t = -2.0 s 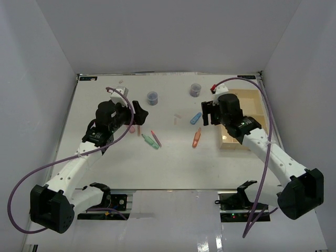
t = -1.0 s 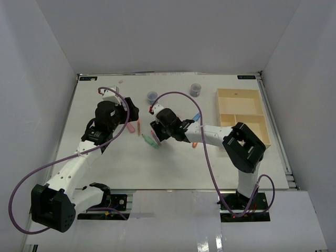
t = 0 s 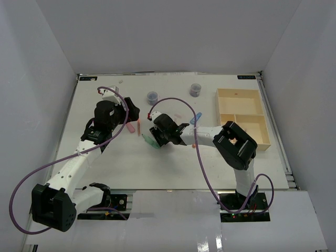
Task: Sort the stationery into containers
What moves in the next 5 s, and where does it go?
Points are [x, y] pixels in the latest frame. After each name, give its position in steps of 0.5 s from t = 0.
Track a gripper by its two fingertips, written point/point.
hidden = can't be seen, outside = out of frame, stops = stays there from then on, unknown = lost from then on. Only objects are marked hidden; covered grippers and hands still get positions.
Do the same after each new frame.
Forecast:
pink and purple highlighter pen: [156, 139] [156, 138] [157, 138] [160, 132] [158, 111] [156, 102] [154, 102] [155, 102] [155, 102] [155, 103] [153, 108]
robot's left gripper: [122, 111]/[138, 109] [123, 112]/[139, 109] [124, 112]/[139, 110] [127, 110]/[142, 109] [141, 105]/[151, 109] [151, 102]/[157, 107] [158, 103]/[160, 106] [160, 104]/[161, 105] [160, 104]/[161, 105] [161, 105]/[161, 106] [155, 106]/[156, 106]
robot's right gripper: [158, 141]/[163, 137] [161, 143]/[165, 140] [163, 143]/[164, 142] [166, 140]/[167, 140] [162, 120]/[163, 119] [158, 113]/[159, 113] [155, 114]/[156, 113] [156, 113]/[157, 113] [156, 113]/[156, 112] [156, 122]/[164, 117] [180, 123]/[194, 119]

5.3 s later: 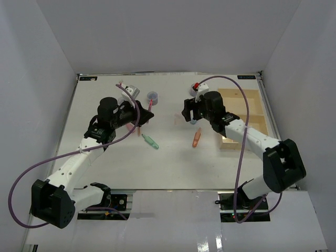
pink and purple highlighter pen: [150, 111] [146, 112] [144, 112] [145, 113] [145, 113] [146, 114] [150, 114] [156, 108] [159, 112] stops
translucent pink pen cap: [178, 116] hidden hidden hidden hidden hidden hidden [170, 81] [163, 87] [159, 89] [158, 94]
robot's left gripper: [152, 113]/[153, 114] [147, 115]/[149, 116] [147, 115]/[148, 115] [147, 115]/[149, 116] [148, 116]/[149, 116] [148, 116]/[149, 116] [152, 118]/[153, 119] [161, 106]/[162, 107] [163, 114]/[164, 116] stops
robot's right gripper: [182, 113]/[194, 108] [180, 119]/[187, 113] [179, 122]/[185, 116] [176, 118]/[181, 112] [175, 116]/[179, 112] [177, 115]/[177, 114] [174, 96]/[175, 95] [171, 77]/[172, 76] [162, 87]/[163, 86] [159, 89]/[160, 88] [156, 94]/[157, 93]

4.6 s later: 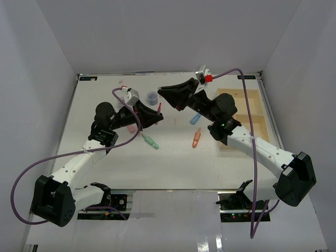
translucent pink pen cap: [159, 89] [157, 94] [157, 95] [157, 96] [158, 97] [159, 98] [159, 99] [158, 98] [159, 100] hidden hidden
robot's right gripper: [158, 90]/[159, 88] [156, 94]/[157, 93] [156, 95]/[156, 94] [156, 97]/[157, 96] [156, 97]/[157, 95] [157, 98]/[158, 96] [157, 99]/[158, 98] [154, 109]/[159, 100] [168, 110]/[179, 97] [158, 93]/[171, 81] [152, 98]/[164, 90]

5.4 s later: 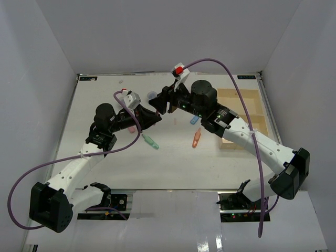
robot's left gripper: [161, 116]/[161, 117] [161, 116]/[161, 117] [161, 116]/[161, 117] [161, 116]/[161, 117] [161, 117]/[162, 118] [161, 113]/[161, 114] [161, 111]/[161, 113] stops

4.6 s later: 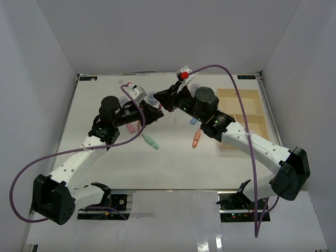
pink and purple highlighter pen: [159, 109] [159, 110] [159, 111] [158, 122] [161, 127] [170, 124] [195, 119] [240, 131] [242, 133] [242, 133] hidden
robot's left gripper: [162, 110]/[163, 111] [161, 110]/[162, 111] [161, 112]/[162, 114] [162, 125]/[162, 126] [164, 129]/[165, 131] [164, 123]/[167, 127] [160, 118]/[168, 127] [146, 116]/[159, 120] [142, 116]/[157, 120] [139, 117]/[154, 120] [130, 121]/[144, 119]
robot's right gripper: [154, 99]/[155, 98] [153, 100]/[155, 99] [153, 101]/[154, 100] [152, 110]/[154, 109] [155, 112]/[156, 111] [157, 113]/[158, 112] [189, 106]/[190, 105] [244, 115]/[245, 115] [239, 123]/[248, 124] [232, 112]/[250, 113] [199, 120]/[216, 115]

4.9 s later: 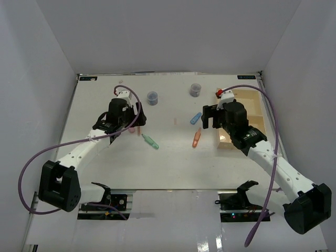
slim orange highlighter pen: [139, 128] [139, 128] [139, 128] [139, 128] [139, 128] [143, 111] [149, 109] [155, 116] [155, 119] stops
robot's left gripper: [130, 119]/[146, 118] [132, 126]/[140, 125] [137, 120]/[143, 119] [136, 123]/[141, 122] [138, 123]/[139, 123] [141, 113]/[143, 113] [151, 100]/[152, 101] [156, 111]/[156, 112] [156, 114]/[157, 115] [155, 116]/[155, 117] [153, 115]/[153, 116]
robot's right gripper: [202, 117]/[220, 112] [192, 127]/[208, 121] [191, 128]/[207, 123] [191, 129]/[207, 124] [191, 130]/[207, 124] [188, 131]/[203, 124] [165, 137]/[174, 125] [149, 130]/[156, 117] [146, 129]/[152, 117] [147, 129]/[151, 119] [147, 129]/[150, 120]

